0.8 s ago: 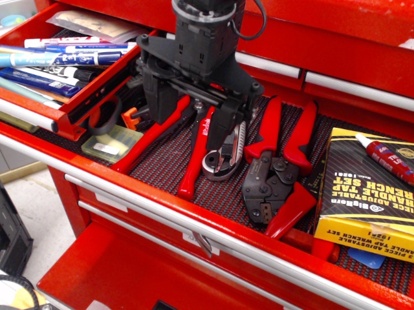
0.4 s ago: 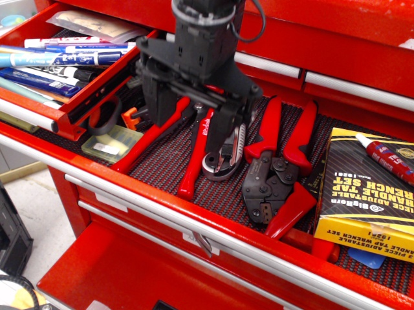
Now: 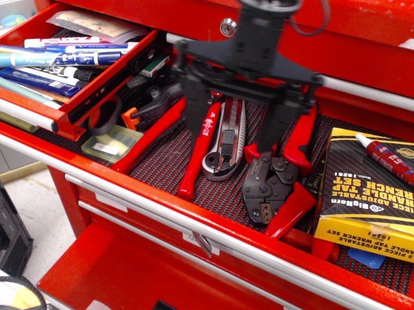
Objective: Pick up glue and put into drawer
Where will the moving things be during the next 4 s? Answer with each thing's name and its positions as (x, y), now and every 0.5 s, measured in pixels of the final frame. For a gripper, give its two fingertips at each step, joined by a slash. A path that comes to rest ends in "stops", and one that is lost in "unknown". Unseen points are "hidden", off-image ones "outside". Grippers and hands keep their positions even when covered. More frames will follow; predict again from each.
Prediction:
red glue tube with white cap: (392, 161) (392, 161) (392, 161) (392, 161) (392, 161) (389, 165) (320, 149) (203, 63) (133, 11)
black robot gripper: (195, 134)/(264, 152) (286, 155)/(349, 154) (326, 165)/(374, 155) (366, 175)/(399, 155) (381, 190)/(413, 160) (386, 184)/(404, 167) (318, 166)/(336, 155) (198, 77)/(218, 73) (125, 23)/(146, 25)

